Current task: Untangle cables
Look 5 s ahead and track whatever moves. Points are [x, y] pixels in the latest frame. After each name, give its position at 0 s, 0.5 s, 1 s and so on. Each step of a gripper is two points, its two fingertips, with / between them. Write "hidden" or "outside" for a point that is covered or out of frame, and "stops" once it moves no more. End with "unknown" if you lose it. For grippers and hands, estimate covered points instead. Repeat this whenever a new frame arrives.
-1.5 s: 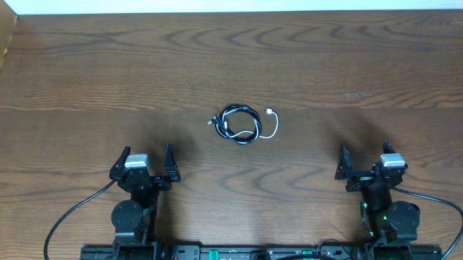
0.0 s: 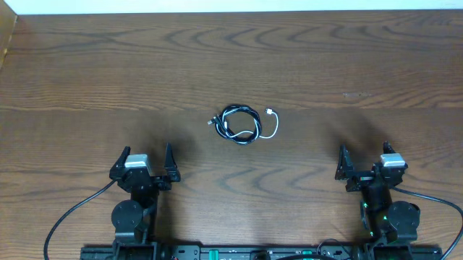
robot's left gripper: [133, 148]/[171, 146] [133, 148]/[171, 146] [133, 148]/[171, 146] [133, 148]/[171, 146] [133, 148]/[171, 146] [133, 148]/[171, 146] [133, 148]/[171, 146] [133, 148]/[171, 146] [133, 147]/[171, 146] [134, 146]/[172, 144] [132, 129]/[170, 128]

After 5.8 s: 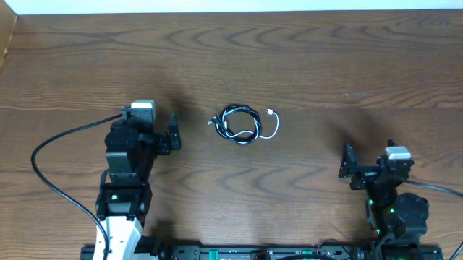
robot's left gripper: [139, 115]/[177, 117] [142, 102]/[180, 105] [160, 89]/[194, 94] [169, 102]/[201, 103] [169, 107]/[198, 102] [173, 121]/[199, 111] [172, 125]/[198, 115] [187, 132]/[210, 126] [204, 127]/[224, 125] [217, 134]/[233, 129] [214, 134]/[230, 128]
robot's right gripper: [345, 142]/[385, 140] [339, 122]/[379, 117] [328, 102]/[365, 96] [322, 103]/[357, 96] [319, 105]/[353, 97] [319, 105]/[353, 97] [319, 105]/[352, 98] stops

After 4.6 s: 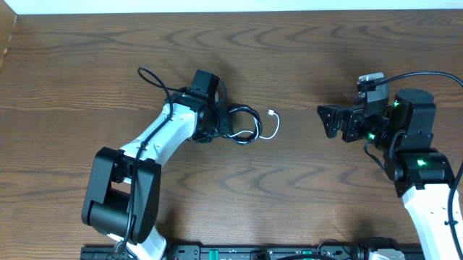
black cable: [237, 124] [237, 124] [237, 125] [237, 126] [243, 121] [257, 106] [264, 101] [265, 97] [263, 96] [261, 95] [260, 99]
white cable: [247, 125] [247, 125] [248, 126] [248, 128] [250, 126] [257, 117] [268, 111] [270, 104] [269, 104] [266, 103] [266, 107]
robot's left gripper: [216, 134]/[232, 129] [214, 134]/[230, 128] [214, 132]/[228, 126] [218, 133]/[223, 131] [226, 108]/[228, 108] [250, 87]/[251, 87] [255, 85]/[256, 85] [255, 86]/[256, 85] [254, 86]/[255, 85] stops
robot's right gripper: [318, 108]/[352, 101] [318, 108]/[352, 101] [318, 108]/[352, 101] [318, 108]/[352, 101] [319, 109]/[352, 102] [319, 103]/[349, 99] [298, 104]/[318, 99] [285, 107]/[305, 100] [278, 106]/[293, 104] [274, 96]/[286, 99] [278, 98]/[291, 103]

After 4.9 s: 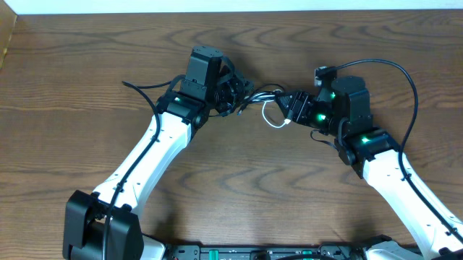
black cable: [262, 97] [255, 108] [256, 128] [256, 126] [256, 119] stops
white cable: [268, 105] [259, 117] [264, 140] [263, 136] [262, 127] stops
robot's left gripper: [252, 85]/[253, 84] [248, 99]/[249, 98] [245, 130]/[246, 129] [242, 130]/[243, 129] [225, 121]/[253, 109] [228, 106]/[261, 108] [224, 98]/[253, 106] [221, 104]/[248, 111] [224, 112]/[247, 118] [221, 112]/[241, 117] [226, 108]/[241, 112]
robot's right gripper: [276, 97]/[289, 102] [295, 102]/[310, 109] [308, 108]/[324, 117] [315, 115]/[332, 125] [321, 115]/[341, 126] stops

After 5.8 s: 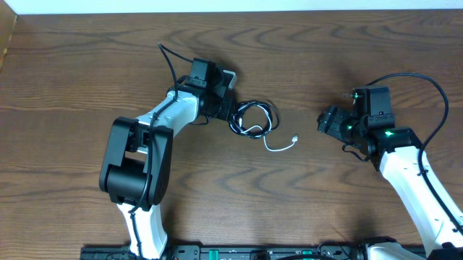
black cable: [253, 119] [255, 119] [255, 105] [269, 92] [278, 81] [267, 74] [263, 76] [267, 79] [271, 83] [267, 84] [263, 82]
white cable: [260, 126] [262, 127] [260, 115] [268, 95] [272, 78] [262, 72] [260, 81] [264, 86] [267, 88] [263, 88] [258, 87]
robot's left gripper: [228, 108]/[238, 111] [234, 110]/[241, 113] [240, 92]/[241, 92] [255, 78]/[256, 78] [257, 68]/[258, 68] [252, 60]/[253, 60] [249, 61]/[250, 61] [251, 63]/[252, 62] [260, 69]/[261, 69] [266, 70]/[266, 70] [273, 70]/[274, 69]
robot's right gripper: [320, 118]/[343, 129] [319, 117]/[343, 129] [307, 103]/[329, 108] [296, 97]/[312, 96] [327, 91]/[338, 96] [314, 98]/[330, 100] [278, 104]/[294, 97] [263, 102]/[277, 91] [268, 92]/[271, 90] [279, 87]/[279, 87] [274, 79]/[278, 78]

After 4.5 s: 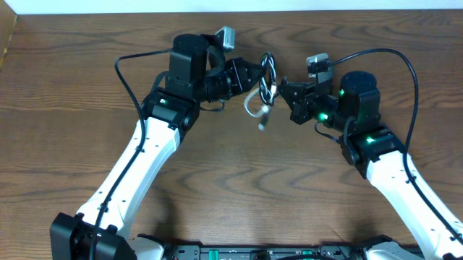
black cable: [267, 84] [263, 82] [259, 79] hidden [245, 121] [246, 120] [249, 119] [252, 115] [256, 110] [259, 106] [262, 105]
white cable: [263, 88] [258, 87] [254, 87] hidden [242, 121] [245, 121] [248, 119] [252, 116] [255, 111] [259, 107] [261, 106]
robot's left gripper: [266, 70]/[266, 70] [273, 70]/[274, 69] [260, 64]/[261, 64] [249, 93]/[251, 93] [252, 111]/[277, 113] [226, 113]/[241, 112] [230, 134]/[238, 131] [235, 129]/[242, 127] [239, 123]/[247, 120] [248, 119]/[249, 119] [258, 120]/[259, 120]
robot's right gripper: [279, 87]/[279, 87] [274, 79]/[278, 78] [290, 88]/[307, 89] [324, 100]/[348, 106] [337, 104]/[362, 113] [337, 105]/[362, 114] [336, 107]/[361, 115] [336, 108]/[361, 116] [336, 109]/[361, 117] [336, 110]/[361, 119] [329, 105]/[352, 111]

